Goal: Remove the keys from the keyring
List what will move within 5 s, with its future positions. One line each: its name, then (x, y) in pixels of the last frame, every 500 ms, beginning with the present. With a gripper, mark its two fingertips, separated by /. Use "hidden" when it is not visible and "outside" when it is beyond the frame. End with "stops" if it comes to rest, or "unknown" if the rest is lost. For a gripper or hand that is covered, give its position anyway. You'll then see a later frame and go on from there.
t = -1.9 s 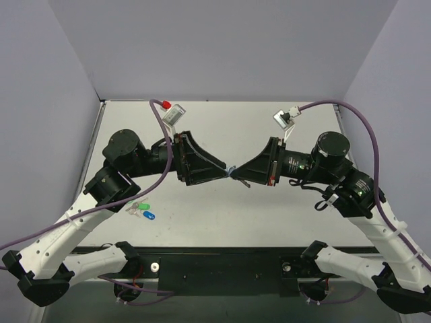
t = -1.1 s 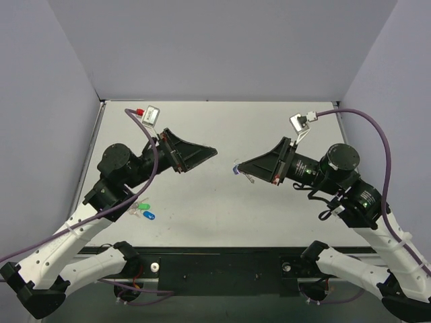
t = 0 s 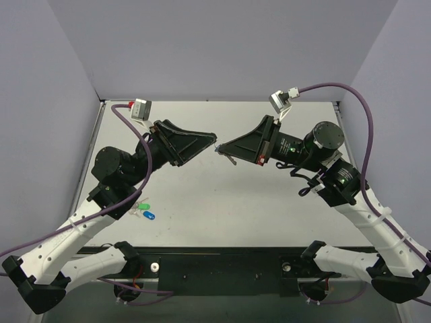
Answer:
silver key: (228, 155) (224, 154) (221, 154) (221, 158) (222, 166) stops
blue key tag: (220, 151) (215, 150) (210, 152) (209, 158) (211, 165) (211, 165) (210, 160) (208, 162) (209, 162) (212, 169) (211, 166)
thin metal keyring: (217, 145) (215, 143) (213, 143) (213, 147) (216, 155) stops
robot's left gripper: (215, 135)/(214, 136) (216, 136)/(215, 137) (216, 137)/(216, 137) (215, 139)/(215, 139) (219, 151)/(219, 151) (220, 158)/(220, 158) (214, 152)/(213, 160) (206, 144)/(206, 148) (208, 143)/(208, 147) (210, 144)/(209, 148) (211, 147)/(210, 149)
robot's right gripper: (220, 147)/(220, 147) (215, 148)/(216, 148) (214, 146)/(214, 146) (212, 147)/(212, 147) (215, 158)/(215, 158) (215, 165)/(215, 165) (215, 158)/(215, 158) stops

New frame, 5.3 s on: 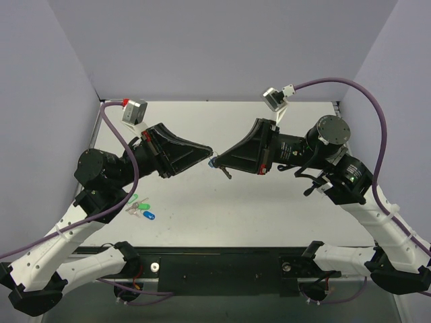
silver key: (222, 168) (226, 173) (226, 183) (225, 188) (226, 187) (228, 180) (220, 173) (217, 171) (216, 169) (216, 169) (218, 175)
blue key tag: (212, 163) (216, 168) (214, 179) (213, 185) (216, 183) (218, 175) (209, 173) (207, 169) (207, 164) (208, 164) (209, 172)
thin metal keyring: (214, 155) (218, 160) (219, 170) (218, 175) (218, 174) (219, 167) (212, 160) (209, 159) (208, 157) (208, 157) (210, 164)
robot's left gripper: (211, 149)/(211, 150) (214, 152)/(214, 152) (220, 168)/(220, 168) (222, 165)/(219, 175) (208, 146)/(205, 157) (206, 149)/(203, 154) (202, 150)/(198, 156) (207, 151)/(204, 156) (208, 153)/(208, 153) (208, 154)/(208, 154) (211, 164)/(211, 164)
robot's right gripper: (216, 159)/(216, 159) (217, 162)/(217, 161) (217, 177)/(217, 177) (217, 183)/(217, 182) (218, 181)/(218, 180) (221, 172)/(220, 171) (213, 165)/(213, 164) (210, 164)/(210, 163) (209, 162)/(209, 161) (209, 162)/(209, 161) (211, 170)/(211, 169)

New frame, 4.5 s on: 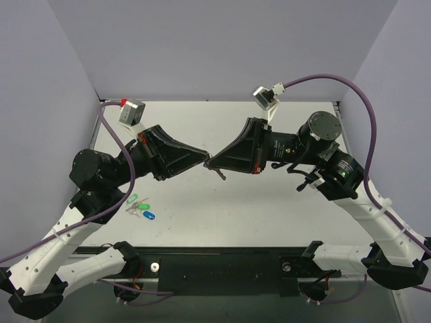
silver key: (216, 169) (218, 176) (220, 183) (220, 179) (221, 176) (218, 167) (211, 163) (208, 161) stops
blue key tag: (208, 164) (209, 172) (210, 181) (206, 177) (214, 170) (206, 164) (198, 162) (198, 160) (199, 157) (192, 159) (196, 158)
thin metal keyring: (208, 157) (210, 164) (211, 171) (211, 168) (213, 164) (211, 154) (204, 150) (201, 149) stops
robot's left gripper: (208, 154)/(208, 154) (211, 164)/(211, 164) (212, 173)/(212, 173) (211, 172)/(208, 184) (200, 159)/(201, 171) (199, 144)/(198, 151) (201, 139)/(200, 144) (200, 139)/(199, 143) (198, 136)/(196, 142) (201, 139)/(201, 141) (202, 141)/(202, 141)
robot's right gripper: (209, 162)/(209, 161) (211, 170)/(211, 170) (213, 177)/(213, 177) (212, 171)/(212, 171) (215, 169)/(215, 168) (212, 159)/(212, 158) (205, 155)/(205, 155) (201, 154)/(201, 153) stops

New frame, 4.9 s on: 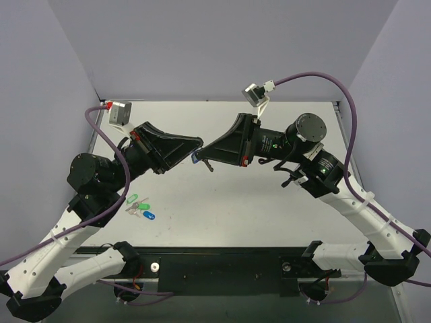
silver key: (205, 161) (208, 169) (209, 174) (206, 170) (203, 166) (202, 164) (201, 162) (201, 160) (205, 163) (207, 167) (203, 169)
blue key tag: (195, 157) (198, 165) (199, 172) (199, 166) (194, 164) (193, 162) (192, 160) (187, 155) (194, 159) (197, 164) (195, 171)
thin metal keyring: (199, 148) (203, 156) (204, 162) (199, 157) (196, 153) (195, 151) (195, 150) (195, 148) (199, 149) (201, 154) (199, 156)
robot's left gripper: (201, 140)/(201, 140) (206, 150)/(206, 150) (210, 159)/(210, 159) (206, 148)/(205, 161) (190, 139)/(189, 144) (190, 139)/(189, 142) (192, 141)/(191, 143) (196, 143)/(196, 143) (202, 144)/(202, 144) (205, 149)/(205, 149) (208, 148)/(210, 156)
robot's right gripper: (198, 153)/(198, 152) (201, 160)/(201, 159) (203, 168)/(203, 167) (200, 162)/(200, 161) (198, 158)/(198, 158) (195, 156)/(195, 156) (195, 154)/(195, 154) (194, 154)/(194, 154) (197, 155)/(197, 154) (200, 160)/(200, 160) (198, 162)/(198, 162)

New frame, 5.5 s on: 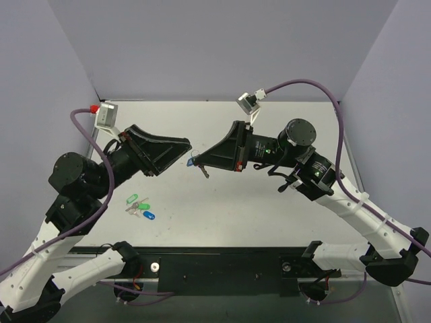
silver key: (201, 166) (205, 160) (204, 158) (202, 157) (205, 159) (205, 170) (205, 180) (205, 185) (207, 186) (210, 187) (210, 179)
blue key tag: (191, 161) (196, 156) (195, 153) (194, 153) (196, 155) (197, 165) (197, 175) (197, 180) (198, 182) (201, 183) (203, 175)
thin metal keyring: (195, 154) (200, 147) (200, 144) (198, 144) (201, 145) (202, 155) (202, 166) (202, 171) (203, 173) (206, 174) (205, 165)
robot's left gripper: (188, 140)/(191, 143) (183, 136)/(184, 138) (186, 133)/(186, 134) (197, 136)/(197, 137) (202, 136)/(202, 136) (206, 151)/(206, 151) (207, 163)/(207, 163) (205, 168)/(205, 168) (205, 172)/(205, 172) (208, 173)/(208, 173) (204, 153)/(209, 166)
robot's right gripper: (195, 159)/(195, 159) (201, 151)/(201, 151) (199, 150)/(199, 149) (197, 150)/(197, 149) (199, 148)/(199, 148) (200, 162)/(200, 162) (201, 173)/(201, 173) (201, 177)/(201, 177) (202, 179)/(202, 179) (206, 181)/(206, 180) (206, 171)/(206, 170)

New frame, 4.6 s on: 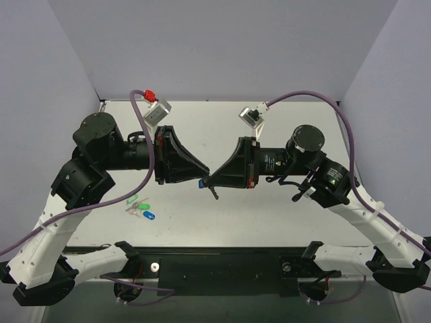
silver key: (211, 187) (209, 176) (203, 167) (201, 163) (200, 162) (201, 162) (202, 169) (202, 174) (206, 171) (208, 166) (209, 164)
blue key tag: (202, 183) (202, 171) (197, 162) (197, 160) (199, 159) (195, 158) (196, 163) hidden (204, 192) (200, 190) (199, 187)
thin metal keyring: (207, 174) (204, 162) (200, 152) (199, 149) (198, 148) (199, 147) (200, 155) (199, 162) (200, 173) (200, 180) (199, 180)
robot's left gripper: (209, 171)/(209, 173) (198, 147)/(204, 157) (188, 141)/(190, 144) (193, 140)/(194, 142) (196, 143)/(196, 143) (198, 143)/(198, 143) (199, 154)/(199, 154) (198, 160)/(198, 160) (198, 168)/(198, 168) (198, 179)/(198, 179) (197, 179)/(197, 179)
robot's right gripper: (207, 180)/(207, 179) (205, 169)/(205, 169) (199, 158)/(199, 158) (197, 156)/(197, 156) (197, 156)/(197, 155) (197, 156)/(197, 155) (199, 162)/(199, 162) (199, 166)/(199, 166) (203, 167)/(203, 167) (204, 158)/(204, 158) (203, 157)/(204, 157)

